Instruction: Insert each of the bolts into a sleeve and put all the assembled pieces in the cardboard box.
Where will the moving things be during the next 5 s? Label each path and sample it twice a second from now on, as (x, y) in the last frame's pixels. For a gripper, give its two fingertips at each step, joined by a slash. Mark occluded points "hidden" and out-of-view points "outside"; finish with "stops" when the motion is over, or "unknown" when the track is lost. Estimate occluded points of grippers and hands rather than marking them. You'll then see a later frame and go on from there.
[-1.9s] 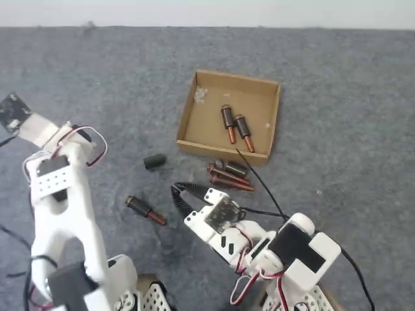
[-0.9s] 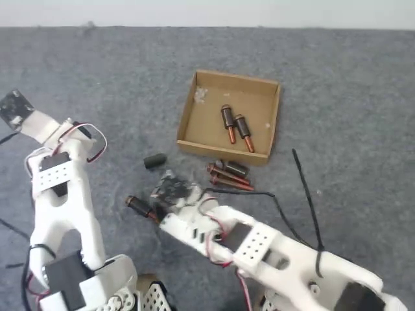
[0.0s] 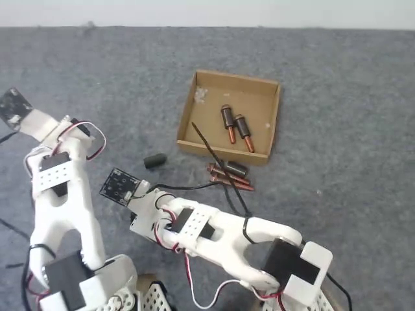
copper bolt with sleeve: hidden hidden (153, 203) (201, 150) (231, 126) (251, 114) (252, 124) (254, 126) hidden (252, 126) (252, 126)
left gripper: (67, 149)/(78, 141) (67, 149)/(78, 141) (67, 149)/(78, 141) (67, 149)/(78, 141) (70, 149)/(81, 141) (72, 148)/(83, 141) (73, 147)/(84, 140) (75, 147)/(86, 140) (83, 147)/(94, 142) (91, 148)/(103, 145) (97, 150)/(109, 148)
right gripper: (139, 215)/(150, 203) (141, 214)/(147, 205) (149, 207)/(155, 198) (196, 153)/(202, 145) (226, 128)/(235, 123) (246, 114)/(256, 111) (246, 121)/(258, 119) (246, 126)/(260, 122) (249, 149)/(262, 144) (244, 169)/(256, 163) (235, 176)/(247, 168)

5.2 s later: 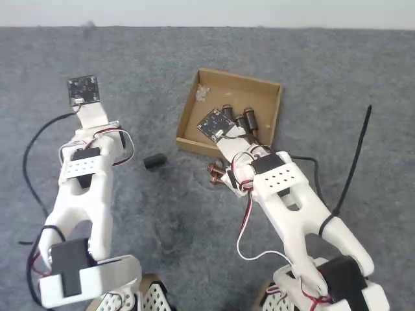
left gripper: (98, 150)/(110, 148) (95, 148)/(107, 146) (95, 148)/(107, 146) (98, 148)/(110, 146) (101, 147)/(113, 146) (101, 147)/(113, 146) (101, 147)/(113, 146) (102, 147)/(114, 146) (105, 146)/(117, 145) (124, 150)/(136, 150) (161, 167)/(174, 169)
right gripper: (233, 176)/(245, 167) (233, 176)/(245, 168) (233, 177)/(244, 168) (229, 178)/(241, 169) (230, 177)/(242, 167) (234, 173)/(245, 164) (232, 168)/(242, 160) (230, 165)/(240, 158) (229, 166)/(237, 159) (229, 165)/(237, 159) (234, 164)/(242, 158)

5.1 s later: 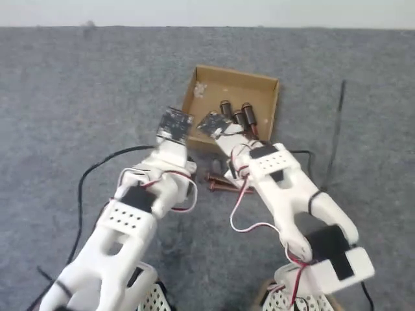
copper bolt: (225, 181) (227, 181) hidden hidden hidden (224, 174) (228, 166) (229, 160) stops
copper bolt: (230, 188) (230, 188) hidden (232, 183) (230, 181) (228, 179) (228, 177) (221, 179) (218, 181) stops
left gripper: (169, 170)/(182, 173) (204, 184)/(216, 189) (213, 178)/(227, 184) (212, 173)/(226, 178) (210, 171)/(225, 174) (210, 169)/(224, 171) (208, 165)/(224, 166) (206, 166)/(220, 167) (205, 168)/(217, 168) (205, 170)/(214, 169) (206, 171)/(215, 170)
right gripper: (235, 164)/(243, 158) (249, 161)/(258, 155) (258, 160)/(267, 155) (274, 156)/(284, 153) (279, 155)/(289, 152) stops

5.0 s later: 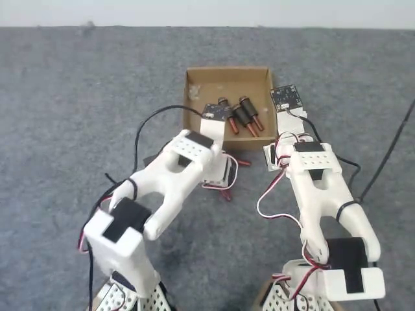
copper bolt: (217, 182) (205, 186) (182, 175) (189, 170) (183, 163) (178, 158) (178, 155) (178, 155) (178, 154) (176, 147) (171, 129)
left gripper: (206, 171)/(215, 170) (206, 171)/(213, 174) (180, 161)/(188, 162) (185, 157)/(193, 157) (178, 151)/(186, 151) (172, 146)/(180, 145) (172, 144)/(180, 143) (172, 144)/(180, 143) (171, 142)/(179, 141) (170, 136)/(178, 134) (166, 122)/(173, 121)
right gripper: (281, 154)/(291, 152) (281, 154)/(291, 152) (281, 154)/(291, 152) (278, 154)/(289, 151) (249, 156)/(259, 152) (222, 159)/(231, 153) (208, 160)/(217, 154) (205, 162)/(215, 156) (206, 165)/(216, 159) stops

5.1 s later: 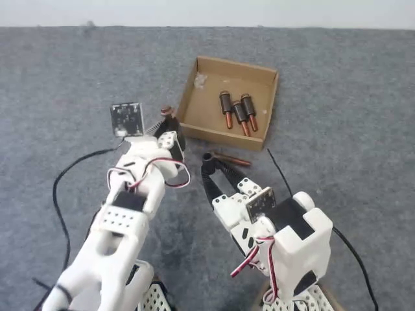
copper bolt: (171, 126) (183, 135) (192, 141) (188, 139) (186, 135) (187, 137) (191, 142) (193, 144) (196, 147) (200, 153) (204, 158)
dark metal sleeve: (208, 163) (205, 167) (202, 171) (202, 171) (202, 172) (202, 175) (202, 175) (203, 174) (205, 172) (207, 170) (209, 168)
left gripper: (165, 119)/(172, 118) (177, 128)/(185, 127) (186, 135)/(195, 133) (182, 132)/(191, 131) (180, 129)/(189, 127) (182, 131)/(190, 130) (186, 135)/(194, 134) (188, 136)/(196, 136) (190, 140)/(199, 140) (194, 145)/(203, 146) (198, 151)/(207, 152)
right gripper: (204, 168)/(215, 161) (200, 172)/(211, 165) (196, 176)/(207, 168) (196, 176)/(207, 168) (196, 176)/(207, 169) (196, 179)/(207, 173) (197, 179)/(208, 173) (199, 178)/(209, 172) (201, 176)/(211, 170) (203, 175)/(214, 169) (205, 173)/(216, 167)

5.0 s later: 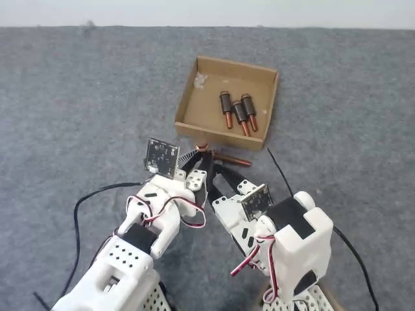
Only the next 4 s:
copper bolt: (204, 158) (207, 159) (213, 164) (215, 164) (217, 163) (224, 157) (237, 146) (255, 130) (272, 115)
dark metal sleeve: (209, 168) (211, 167) (215, 167) (216, 167) (218, 166) (224, 160) (237, 148) (255, 132) (272, 115)
left gripper: (198, 151)/(207, 152) (200, 150)/(212, 154) (187, 141)/(225, 151) (171, 131)/(208, 133) (154, 126)/(190, 118) (160, 136)/(194, 125) (162, 137)/(196, 127) (159, 140)/(186, 132) (157, 142)/(176, 137)
right gripper: (205, 173)/(216, 167) (207, 172)/(218, 166) (211, 170)/(222, 163) (212, 170)/(223, 163) (213, 169)/(224, 163) (220, 163)/(231, 158) (232, 152)/(243, 146) (249, 135)/(260, 131) (266, 118)/(278, 116)

